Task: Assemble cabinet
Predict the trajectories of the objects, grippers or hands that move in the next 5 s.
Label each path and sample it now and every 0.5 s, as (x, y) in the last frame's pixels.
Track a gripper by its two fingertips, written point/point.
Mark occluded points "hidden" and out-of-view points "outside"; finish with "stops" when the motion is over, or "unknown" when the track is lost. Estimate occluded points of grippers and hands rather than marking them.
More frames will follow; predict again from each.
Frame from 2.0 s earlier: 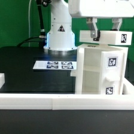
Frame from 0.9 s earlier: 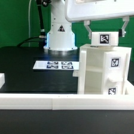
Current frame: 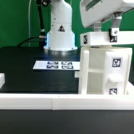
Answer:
gripper: (101, 41)/(113, 37) (104, 40)/(109, 37) (105, 37)/(110, 32) (106, 32)/(114, 24) (104, 29)/(125, 23) (101, 31)/(128, 23) (100, 29)/(133, 25) (99, 29)/(132, 26) (103, 29)/(127, 27) (104, 29)/(119, 29) (102, 35)/(110, 34)

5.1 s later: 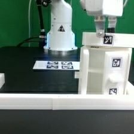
white cabinet top: (109, 40) (106, 40) (106, 40) (107, 40) (109, 41) (108, 41) (107, 41) (108, 40) (109, 40) (108, 41) (107, 42)
gripper: (102, 37)/(110, 35) (101, 38)/(108, 36) (99, 38)/(109, 36) (95, 38)/(113, 37) (96, 38)/(119, 37) (97, 38)/(119, 37) (100, 39)/(118, 37) (104, 39)/(116, 37) (108, 39)/(112, 37) (113, 40)/(107, 39) (116, 36)/(108, 34)

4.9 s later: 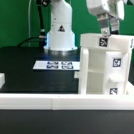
gripper: (115, 38)/(108, 37) (118, 29)/(112, 25) (113, 29)/(123, 24) (106, 30)/(129, 23) (100, 28)/outside (99, 28)/(133, 24) (101, 30)/(128, 28) (102, 35)/(120, 33) (98, 40)/(116, 38) (99, 40)/(113, 38) (97, 40)/(116, 38)

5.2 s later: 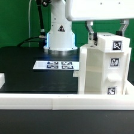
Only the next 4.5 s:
white cabinet top: (109, 42) (108, 42) (105, 42) (105, 42) (108, 42) (108, 42) (107, 42) stops
gripper: (96, 40)/(117, 38) (95, 40)/(118, 39) (95, 39)/(118, 38) (99, 41)/(117, 39) (102, 41)/(115, 40) (106, 41)/(111, 41) (110, 41)/(106, 41) (113, 40)/(107, 41) (119, 34)/(116, 32) (120, 34)/(118, 32)

